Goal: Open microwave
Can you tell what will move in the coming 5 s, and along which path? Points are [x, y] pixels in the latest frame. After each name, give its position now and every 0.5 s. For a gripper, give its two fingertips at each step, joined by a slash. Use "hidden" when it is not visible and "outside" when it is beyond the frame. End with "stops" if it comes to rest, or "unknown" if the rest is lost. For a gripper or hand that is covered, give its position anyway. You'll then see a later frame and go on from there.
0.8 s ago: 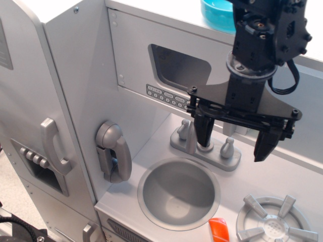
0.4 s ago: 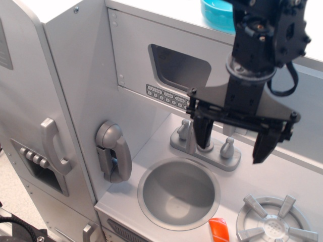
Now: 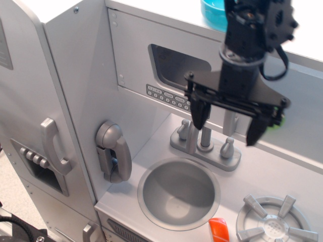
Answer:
white toy microwave door: [183, 72] [183, 72] [183, 72] [183, 72] [182, 74] [179, 83] [178, 85] [178, 85] [178, 85] [176, 87] [161, 97]
black robot gripper: [199, 129]/[250, 145] [201, 113]/[249, 126] [209, 106]/[255, 122] [219, 105]/[248, 115] [218, 111]/[235, 115] [199, 125]/[213, 129] [194, 154]/[231, 169] [272, 168]/[308, 184] [283, 136]/[322, 152] [255, 108]/[303, 126] [213, 113]/[262, 138]

